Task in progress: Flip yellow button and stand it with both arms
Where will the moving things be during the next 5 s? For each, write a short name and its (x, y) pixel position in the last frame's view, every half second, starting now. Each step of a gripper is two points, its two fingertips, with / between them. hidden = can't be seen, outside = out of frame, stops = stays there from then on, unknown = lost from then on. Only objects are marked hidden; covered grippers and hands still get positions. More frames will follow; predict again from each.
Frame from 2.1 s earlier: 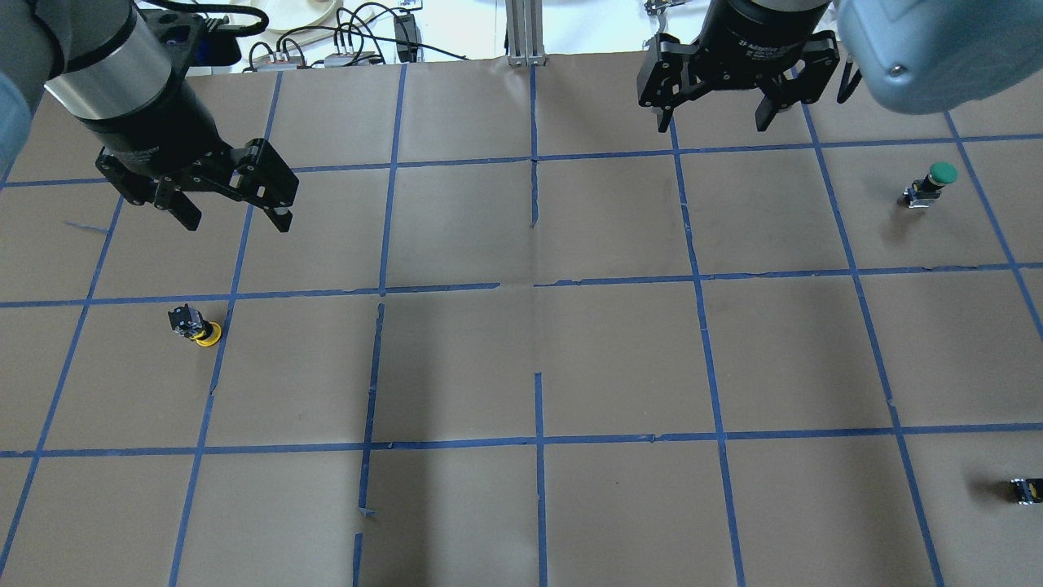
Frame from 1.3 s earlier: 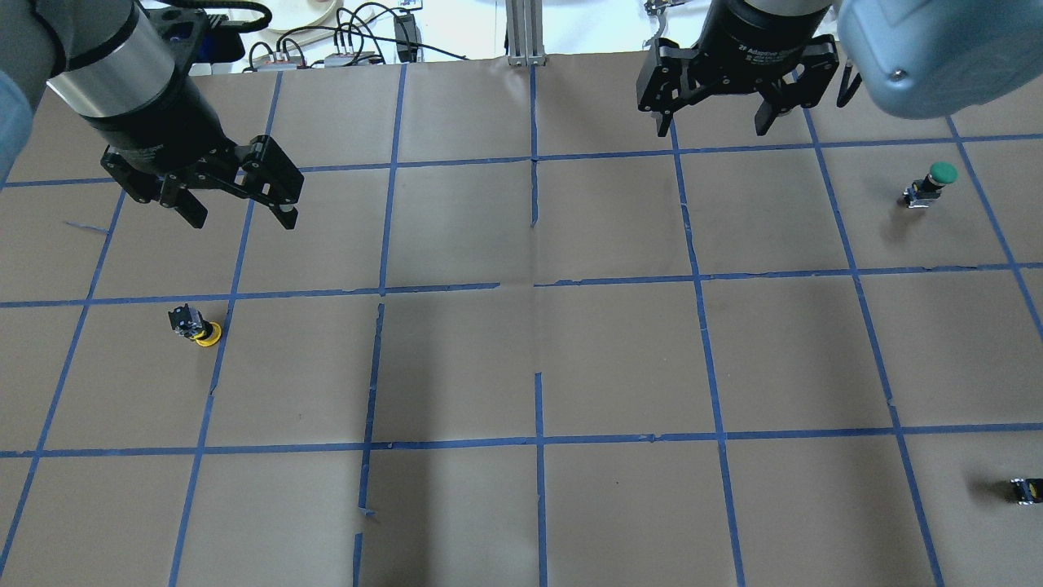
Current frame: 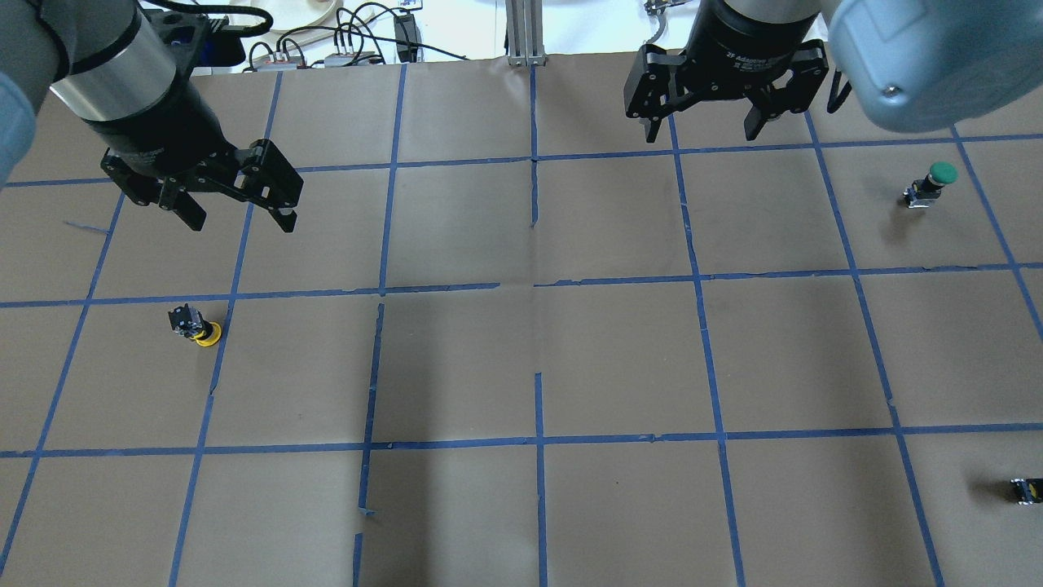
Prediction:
yellow push button: (194, 326) (194, 326) (194, 326) (194, 326) (194, 326) (194, 326) (194, 326) (194, 326) (198, 328) (216, 298) (256, 242)
robot's left gripper: (205, 225)/(288, 226) (206, 225)/(289, 227) (201, 224)/(282, 226) (180, 225)/(259, 221) (116, 220)/(187, 207) (121, 263)/(183, 249) (141, 304)/(200, 288) (148, 325)/(206, 305) (169, 330)/(200, 319) (178, 317)/(198, 308) (229, 247)/(245, 230)
robot's right gripper: (650, 132)/(741, 130) (641, 130)/(732, 129) (640, 132)/(731, 130) (639, 133)/(730, 131) (640, 134)/(730, 131) (641, 133)/(731, 130) (641, 133)/(731, 130) (641, 130)/(730, 127) (641, 129)/(731, 127) (644, 127)/(734, 125) (683, 110)/(774, 116)

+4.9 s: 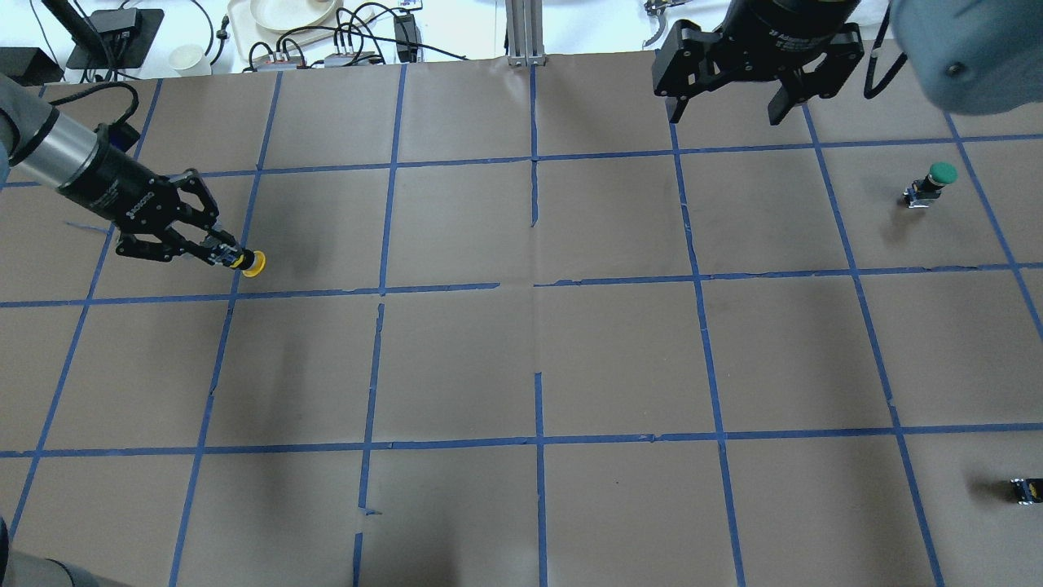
yellow push button: (236, 258) (324, 189) (429, 112) (507, 44) (540, 23) (568, 39) (577, 35) (583, 34) (583, 31) (586, 34) (602, 71)
robot's left gripper: (212, 262)/(229, 247) (311, 190)/(320, 165) (417, 121)/(419, 90) (485, 65)/(483, 31) (517, 45)/(512, 9) (544, 60)/(540, 23) (557, 57)/(552, 19) (560, 56)/(555, 18) (560, 53)/(556, 15) (546, 73)/outside (470, 170)/(487, 74)
robot's right gripper: (672, 113)/(763, 115) (716, 98)/(797, 133) (701, 28)/(745, 110) outside/(662, 79) outside/(635, 88) outside/(622, 82) outside/(614, 81) outside/(601, 55) outside/(598, 42) outside/(601, 41) (611, 37)/(621, 74)

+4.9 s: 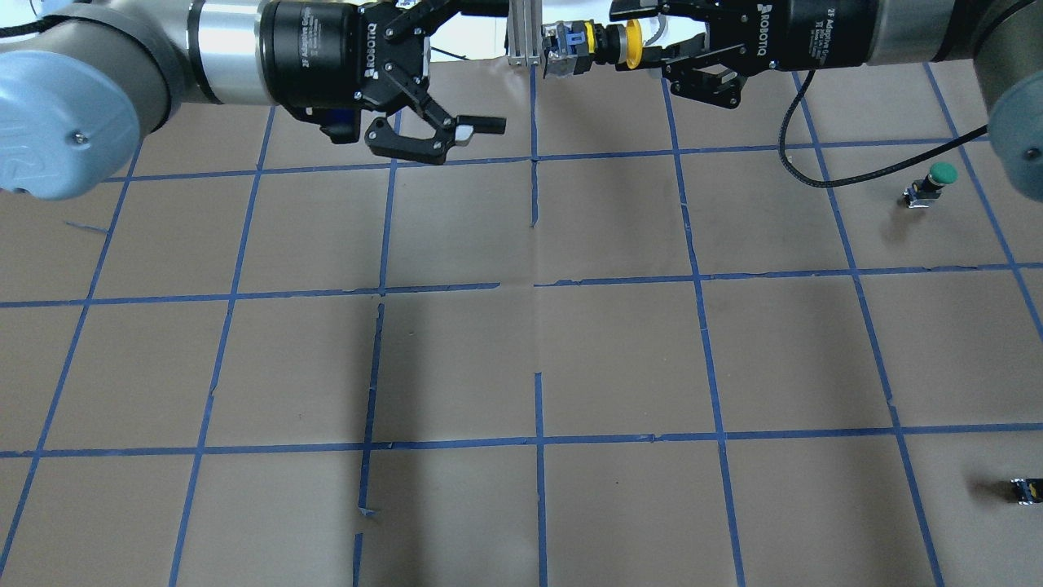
yellow push button: (592, 46) (649, 155) (765, 226) (867, 284) (916, 291) (965, 299) (980, 304) (982, 308) (982, 312) stops
robot's left gripper: (495, 142)/(503, 40) (373, 206)/(414, 134) (251, 219)/(323, 191) (210, 216)/(292, 210) (208, 242)/(289, 238) stops
robot's right gripper: (607, 21)/(614, 61) (649, 129)/(670, 149) (741, 238)/(768, 239) (873, 257)/(903, 257) (937, 276)/(968, 280) (975, 279)/(1008, 290) (997, 277)/(1028, 290) (992, 284)/(1023, 298) (989, 287)/(1021, 301) (982, 275)/(1041, 302) (996, 228)/outside

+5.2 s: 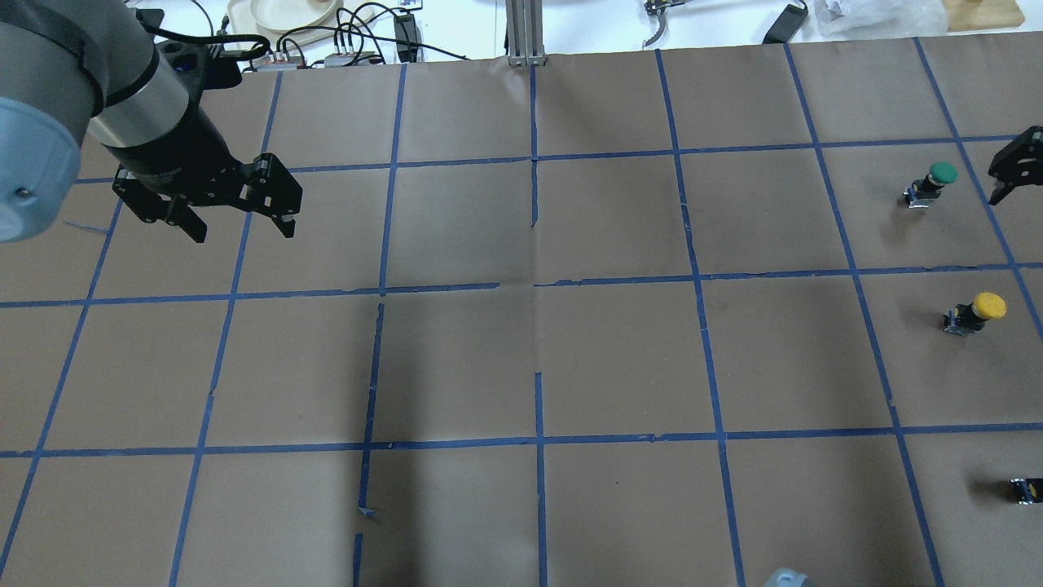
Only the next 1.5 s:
robot's right gripper: (998, 198)/outside (917, 100)/(1013, 112) (736, 123)/(828, 116) (695, 150)/(782, 141)

